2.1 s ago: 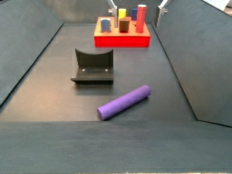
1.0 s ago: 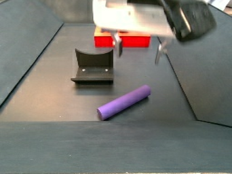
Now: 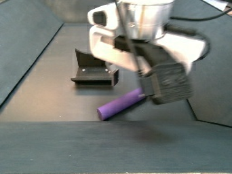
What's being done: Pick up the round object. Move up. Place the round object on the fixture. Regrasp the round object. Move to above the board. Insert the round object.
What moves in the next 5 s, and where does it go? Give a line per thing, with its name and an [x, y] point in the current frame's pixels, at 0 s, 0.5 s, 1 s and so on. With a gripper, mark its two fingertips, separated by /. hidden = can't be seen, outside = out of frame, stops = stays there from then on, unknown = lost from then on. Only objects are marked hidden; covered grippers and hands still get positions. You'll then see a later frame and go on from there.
purple cylinder: [124, 102] [124, 102] [124, 102] [124, 102] [125, 101] [126, 100] [126, 92] [126, 81] [126, 66] [127, 48] [119, 26]
gripper: [117, 84]/[146, 97] [107, 90]/[131, 105] [111, 92]/[133, 109] [113, 97]/[134, 114] [117, 99]/[127, 107] [120, 97]/[130, 105] [120, 93]/[129, 101] [120, 81]/[130, 89] [120, 68]/[131, 76] [121, 51]/[133, 60] [112, 29]/[125, 36]

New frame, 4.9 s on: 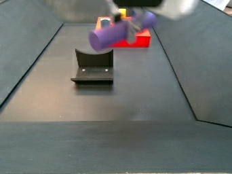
purple cylinder: [123, 30] [103, 7] [95, 0] [94, 8] [93, 14] [94, 17] [95, 37] [94, 51] [93, 54] stops
gripper: [117, 35]/[131, 42] [97, 13]/[111, 17] [89, 1]/[103, 4] [85, 15]/[99, 18] [86, 15]/[100, 16] [87, 18]/[101, 18] [89, 40]/[101, 40] [88, 58]/[100, 58] [81, 58]/[106, 58] [77, 42]/[105, 42] [74, 25]/[104, 24]

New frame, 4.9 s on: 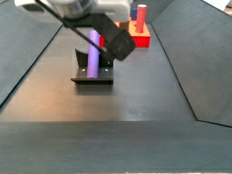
purple cylinder: [93, 54] [93, 54] [93, 54] [93, 54] [93, 54] [93, 54] [93, 54] [93, 54] [93, 54] [93, 53] [93, 46]
gripper: [75, 27]/[104, 27] outside outside outside outside outside outside outside [80, 24]/[108, 21] [82, 42]/[107, 40] [88, 40]/[100, 39]

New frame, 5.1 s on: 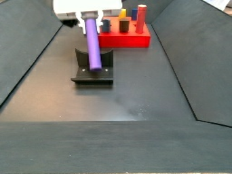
purple cylinder: [93, 45] [89, 25] [83, 4] hidden hidden hidden hidden hidden hidden [124, 0] [125, 1]
gripper: [87, 36]/[99, 35] [81, 15]/[95, 14] outside outside outside outside outside outside outside outside outside

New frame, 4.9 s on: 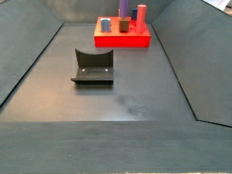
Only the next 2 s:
purple cylinder: [124, 1] [128, 4] [125, 8] [123, 12] [121, 15]
gripper: outside outside outside outside [117, 9]/[125, 10]

